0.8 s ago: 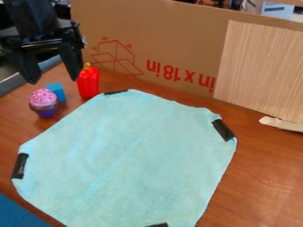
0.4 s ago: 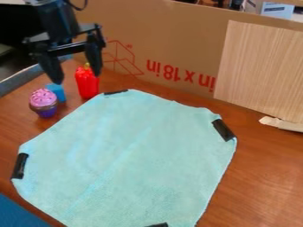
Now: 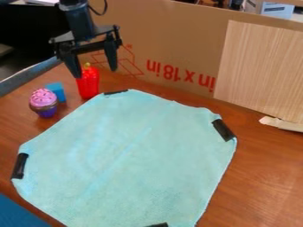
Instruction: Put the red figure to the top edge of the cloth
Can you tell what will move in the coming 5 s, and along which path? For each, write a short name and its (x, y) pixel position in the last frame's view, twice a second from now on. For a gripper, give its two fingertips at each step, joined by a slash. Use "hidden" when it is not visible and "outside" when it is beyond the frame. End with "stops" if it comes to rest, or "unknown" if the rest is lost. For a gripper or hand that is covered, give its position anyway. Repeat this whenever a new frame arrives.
red toy bell pepper: (88, 82) (88, 82) (88, 82) (88, 82) (88, 82) (88, 82) (87, 82) (87, 82) (96, 65) (105, 89) (107, 135)
black robot gripper: (78, 78)/(114, 71) (85, 77)/(117, 76) (91, 76)/(120, 81) (96, 66)/(124, 72) (74, 60)/(107, 57) (71, 64)/(103, 60) (77, 69)/(93, 67) (80, 72)/(89, 71) (86, 55)/(94, 53) (92, 77)/(100, 75) (93, 120)/(102, 119)

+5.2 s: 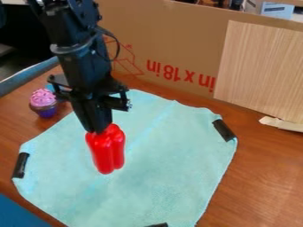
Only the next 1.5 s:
red toy bell pepper: (106, 147) (117, 156) (128, 164) (137, 171)
black robot gripper: (91, 133)/(100, 132) (97, 137)/(114, 139) (103, 142)/(127, 145) (107, 146)/(138, 151)

